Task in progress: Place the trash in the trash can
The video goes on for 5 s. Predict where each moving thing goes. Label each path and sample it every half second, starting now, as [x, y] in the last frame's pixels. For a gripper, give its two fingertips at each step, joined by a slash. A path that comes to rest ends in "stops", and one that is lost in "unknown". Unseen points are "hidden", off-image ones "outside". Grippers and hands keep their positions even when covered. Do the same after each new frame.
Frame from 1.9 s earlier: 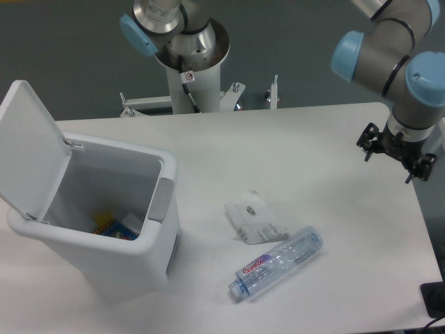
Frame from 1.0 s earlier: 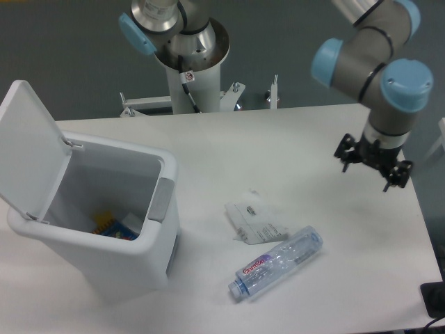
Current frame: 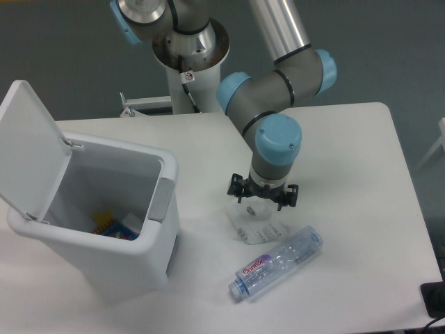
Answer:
white plastic wrapper: [255, 220] [255, 221] [256, 226] [263, 231] [274, 231] [281, 231] [229, 192] [135, 168] [124, 206] [127, 218] [127, 218]
gripper: [276, 207]/[239, 200] [274, 206]/[238, 199] [259, 209]/[240, 206] [252, 209]/[252, 209] [265, 209]/[265, 209] [276, 214]/[276, 214] [242, 179]/[242, 179] [138, 145]/[138, 145] [132, 155]/[96, 138] [210, 171]/[159, 156] [295, 227]/[246, 212]

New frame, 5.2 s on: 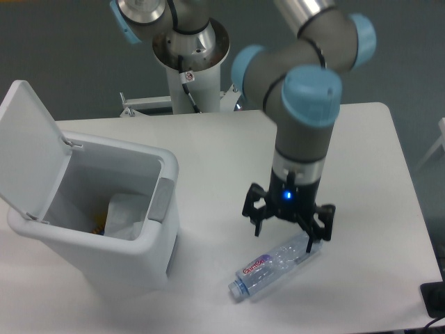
clear plastic bottle: [277, 263] [277, 263] [278, 263] [278, 264] [276, 262] [275, 262] [280, 265] [277, 243] [171, 202] [81, 176] [87, 197]
gripper: [311, 247]/[264, 233] [297, 263]/[256, 247] [281, 276]/[244, 257] [270, 288]/[237, 266] [263, 290]/[241, 275] [265, 290]/[252, 282] [284, 288]/[268, 279] [284, 268]/[263, 259] [214, 203]/[191, 187] [57, 180]/[38, 158] [93, 198]/[51, 151]

